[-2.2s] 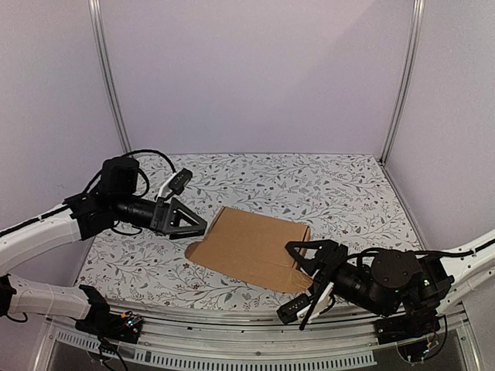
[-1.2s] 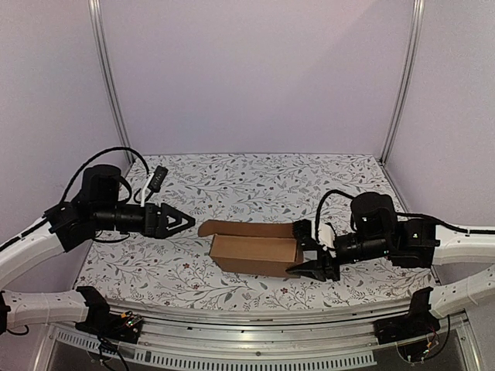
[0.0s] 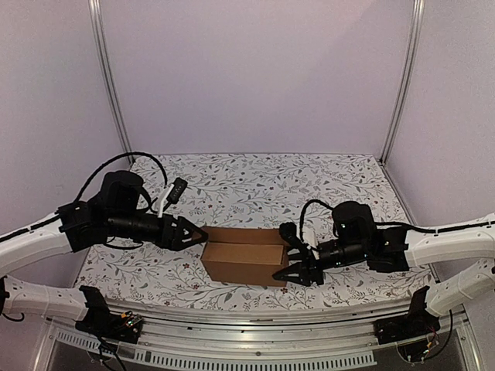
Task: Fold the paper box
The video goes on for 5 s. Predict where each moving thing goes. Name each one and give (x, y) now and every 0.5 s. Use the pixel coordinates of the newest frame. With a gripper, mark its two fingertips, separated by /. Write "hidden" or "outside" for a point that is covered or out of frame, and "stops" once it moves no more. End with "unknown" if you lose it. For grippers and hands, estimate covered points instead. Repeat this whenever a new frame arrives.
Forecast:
brown cardboard box: (244, 257) (245, 256) (246, 255) (247, 254) (247, 254) (246, 258) (248, 263) (250, 266) stops
robot's left gripper: (196, 234)/(207, 238) (196, 238)/(202, 240) (199, 241)/(203, 243) (202, 242)/(202, 242) (206, 242)/(206, 242) (208, 249)/(208, 249) (208, 253)/(208, 253) (212, 260)/(212, 260) (215, 264)/(215, 264) (212, 258)/(212, 258) (212, 260)/(212, 260)
robot's right gripper: (274, 276)/(275, 258) (275, 276)/(276, 259) (275, 275)/(277, 258) (276, 274)/(278, 257) (275, 274)/(278, 257) (272, 276)/(276, 260) (274, 280)/(278, 264) (275, 284)/(280, 269) stops

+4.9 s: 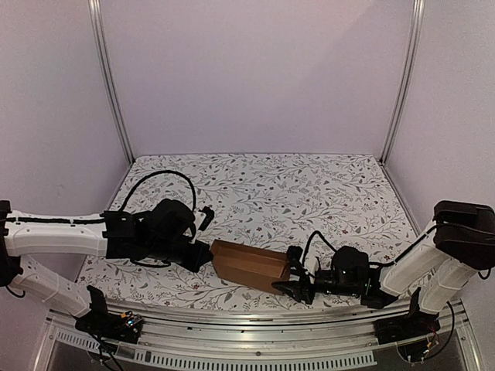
brown cardboard box: (251, 267) (253, 266) (258, 266) (261, 267) stops
robot's left gripper: (212, 259)/(212, 259) (216, 262)/(216, 262) (221, 263)/(221, 263) (224, 262)/(224, 262) stops
robot's right gripper: (273, 282)/(280, 267) (273, 278)/(284, 259) (277, 281)/(292, 257) (294, 263)/(312, 233) (312, 260)/(333, 236) (307, 264)/(320, 250) (305, 262)/(310, 257) (307, 261)/(307, 261) (299, 260)/(299, 260) stops

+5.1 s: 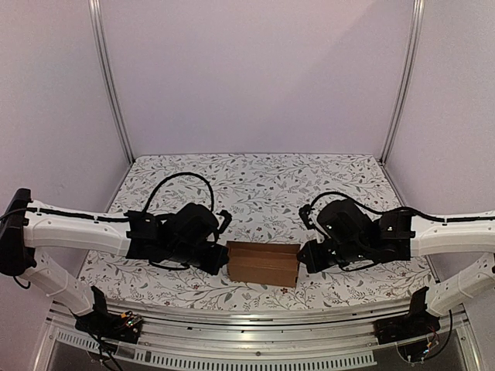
brown cardboard box: (263, 264) (264, 264) (265, 265) (263, 265) (260, 266) (257, 266) (255, 267) (252, 275) (248, 274) stops
robot's left gripper: (227, 262)/(227, 262) (229, 262)/(229, 262) (229, 262)/(229, 262) (225, 261)/(229, 262) (215, 258)/(229, 263) (216, 245)/(230, 251) (223, 235)/(225, 236) (216, 265)/(216, 265) (223, 241)/(224, 241) (228, 241)/(229, 241) (227, 251)/(228, 252)
robot's right gripper: (297, 258)/(297, 258) (298, 261)/(298, 261) (299, 264)/(300, 264) (297, 267)/(297, 267) (295, 267)/(295, 267) (292, 266)/(292, 266) (291, 266)/(291, 266) (288, 266)/(288, 266) (284, 267)/(288, 265) (278, 265)/(287, 259) (271, 246)/(271, 246)

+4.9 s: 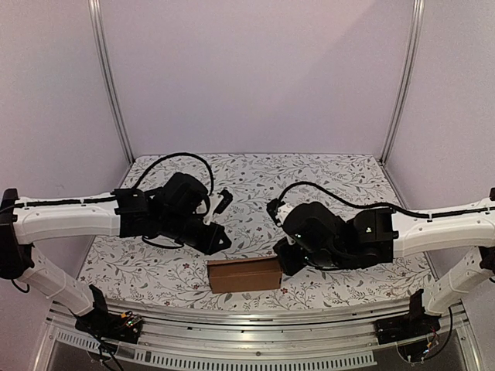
robot's left gripper: (229, 245)/(230, 245) (226, 258)/(227, 258) (226, 259)/(227, 259) (226, 260)/(227, 260) (236, 256)/(237, 257) (236, 265)/(237, 265) (238, 264)/(238, 264) (238, 264)/(238, 264) (238, 264)/(238, 264) (238, 263)/(238, 264) (232, 259)/(232, 259)
robot's right gripper: (275, 250)/(276, 249) (259, 246)/(259, 246) (244, 246)/(244, 246) (248, 268)/(248, 268) (247, 267)/(247, 267) (247, 262)/(247, 262) (256, 242)/(256, 242) (270, 259)/(270, 259) (273, 255)/(273, 255) (258, 255)/(258, 255) (258, 260)/(258, 260)

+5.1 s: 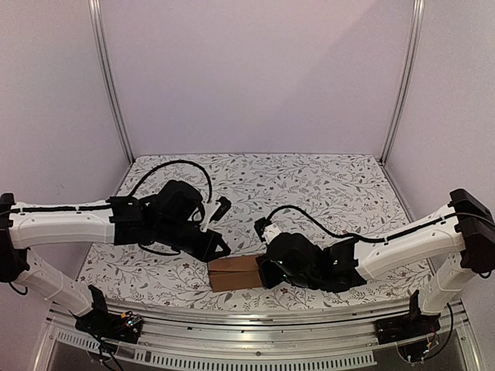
brown cardboard box: (244, 271) (244, 272) (244, 272) (245, 272) (247, 271) (247, 271) (247, 270) (244, 265) (242, 261) stops
robot's left gripper: (229, 253)/(230, 253) (215, 267)/(215, 267) (215, 264)/(215, 264) (210, 272)/(210, 272) (210, 270)/(211, 270) (219, 236)/(222, 237) (229, 244)/(229, 244) (234, 251)/(234, 251) (227, 253)/(227, 253) (224, 259)/(224, 259) (233, 259)/(233, 259)
robot's right gripper: (258, 260)/(258, 260) (258, 260)/(258, 260) (258, 260)/(258, 260) (258, 260)/(258, 260) (260, 259)/(260, 259) (267, 254)/(267, 254) (272, 285)/(272, 285) (267, 260)/(267, 260) (263, 254)/(263, 254) (264, 269)/(264, 269) (247, 272)/(247, 272)

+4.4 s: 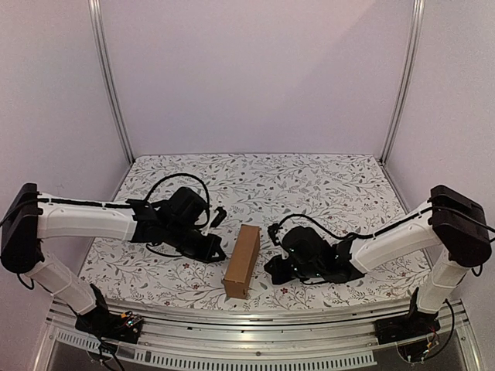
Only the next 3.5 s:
robot's left gripper: (224, 258)/(224, 258) (232, 261)/(232, 261) (229, 254)/(229, 254) (230, 252)/(230, 252) (215, 225)/(225, 227) (189, 178)/(219, 187) (152, 160)/(180, 159) (136, 166)/(163, 164)
robot's right gripper: (266, 267)/(266, 267) (250, 273)/(250, 273) (242, 266)/(242, 266) (265, 261)/(265, 261) (288, 247)/(300, 243) (311, 192)/(346, 178) (371, 153)/(401, 157) (384, 166)/(412, 173)

